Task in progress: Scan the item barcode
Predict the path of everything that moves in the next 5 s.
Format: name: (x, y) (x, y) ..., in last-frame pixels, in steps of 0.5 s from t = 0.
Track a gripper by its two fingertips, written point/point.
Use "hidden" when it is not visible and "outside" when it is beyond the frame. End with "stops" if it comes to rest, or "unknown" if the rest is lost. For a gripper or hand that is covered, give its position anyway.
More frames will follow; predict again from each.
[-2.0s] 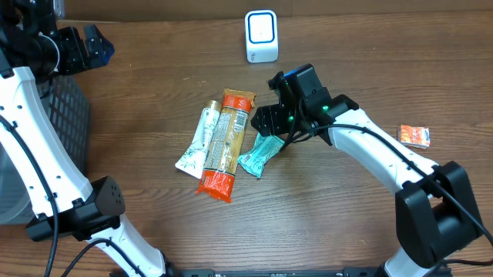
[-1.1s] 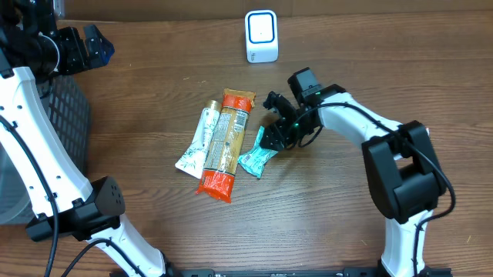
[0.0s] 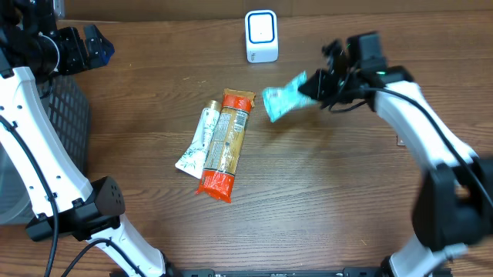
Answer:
teal snack packet: (288, 96) (290, 68) (283, 66) hidden hidden (263, 18) (271, 14) (302, 28) (359, 73) (388, 98) (398, 114)
right gripper: (300, 88)/(305, 93) (306, 61)/(309, 68) (286, 49)/(289, 55) (266, 30)/(270, 33) (265, 23)/(269, 28) (264, 16)/(268, 23) (272, 10)/(275, 17) (305, 26)/(308, 33) (366, 73)/(371, 78) (390, 91)/(400, 101) (398, 92)/(416, 112)

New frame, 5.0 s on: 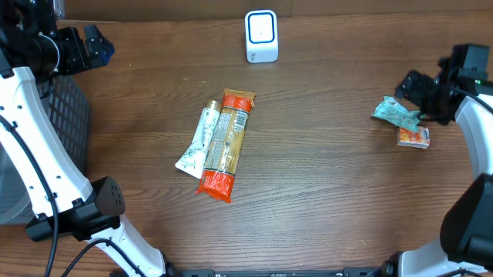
spaghetti pack with orange ends: (226, 145) (226, 145) (226, 145) (220, 145) (244, 146) (273, 134) (266, 148) (266, 148) (261, 151) (267, 137) (269, 102)
right gripper: (398, 92)/(416, 112) (287, 99)/(307, 107) (234, 138)/(248, 144) (224, 148)/(234, 152) (246, 148)/(251, 151) (262, 145)/(275, 140) (254, 162)/(267, 153) (260, 158)/(272, 154) (259, 166)/(266, 161) (264, 154)/(271, 150) (265, 129)/(272, 129)

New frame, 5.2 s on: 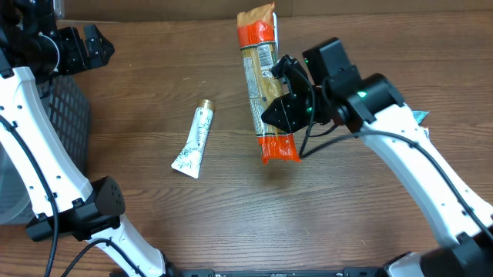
spaghetti pack with orange ends: (267, 84) (278, 60) (281, 33) (288, 29) (286, 21) (282, 20) (283, 18) (284, 13) (298, 9) (344, 16) (423, 68)
right gripper: (263, 117)/(271, 119) (276, 92)/(283, 97) (296, 42)/(294, 50) (309, 28)/(304, 37) (308, 17)/(304, 27) (303, 16)/(300, 25) (305, 12)/(302, 23) (306, 7)/(303, 18) (315, 6)/(312, 16) (342, 27)/(346, 33) (388, 87)/(396, 94)

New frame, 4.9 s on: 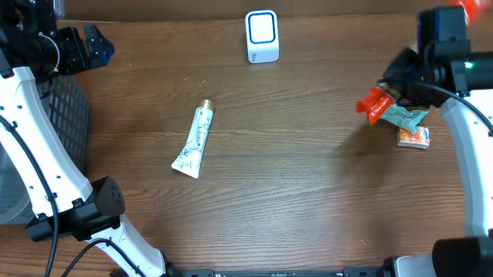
spaghetti pack with orange ends: (424, 55) (422, 120) (411, 143) (416, 148) stops
white tube with gold cap: (195, 140) (195, 140) (195, 140) (195, 140) (195, 140) (195, 140) (205, 141) (229, 142) (251, 141) (256, 146) (244, 154)
right gripper: (387, 78)/(396, 85) (393, 119)/(396, 134) (384, 75)/(408, 104) (233, 88)/(250, 99) (220, 105)/(233, 114) (206, 122)/(217, 129) (206, 134)/(215, 139) (225, 138)/(236, 141) (242, 145)/(254, 144) (246, 149)/(260, 145) (248, 142)/(262, 135)

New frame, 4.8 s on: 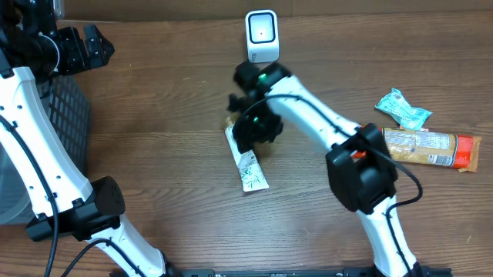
white tube with gold cap: (244, 154) (244, 154) (244, 154) (242, 153) (240, 152) (246, 159) (257, 147) (257, 147) (256, 151) (257, 155) (257, 155)
right gripper: (239, 148)/(253, 143) (244, 143)/(259, 136) (226, 155)/(242, 146) (225, 149)/(239, 144) (230, 140)/(239, 139) (241, 143)/(248, 142) (259, 128)/(269, 127) (253, 132)/(273, 130) (252, 149)/(263, 147) (255, 153)/(265, 149) (251, 146)/(264, 142)

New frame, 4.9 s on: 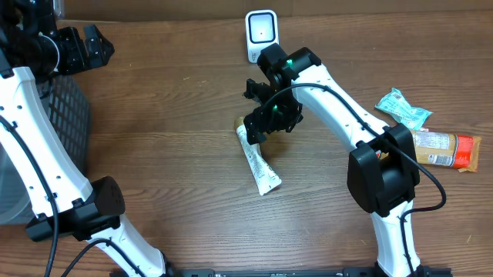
white tube with gold cap: (257, 155) (257, 155) (258, 153) (257, 121) (269, 64) (281, 13) (277, 14) (273, 25) (275, 24) (278, 20) (322, 91)
right gripper: (250, 142)/(263, 138) (253, 163)/(267, 156) (256, 160)/(264, 155) (256, 132)/(263, 133) (267, 78)/(275, 80) (279, 26)/(287, 28) (282, 19)/(284, 23) (285, 31)/(281, 35) (285, 31)/(283, 35) (284, 28)/(289, 31) (314, 102)/(324, 105)

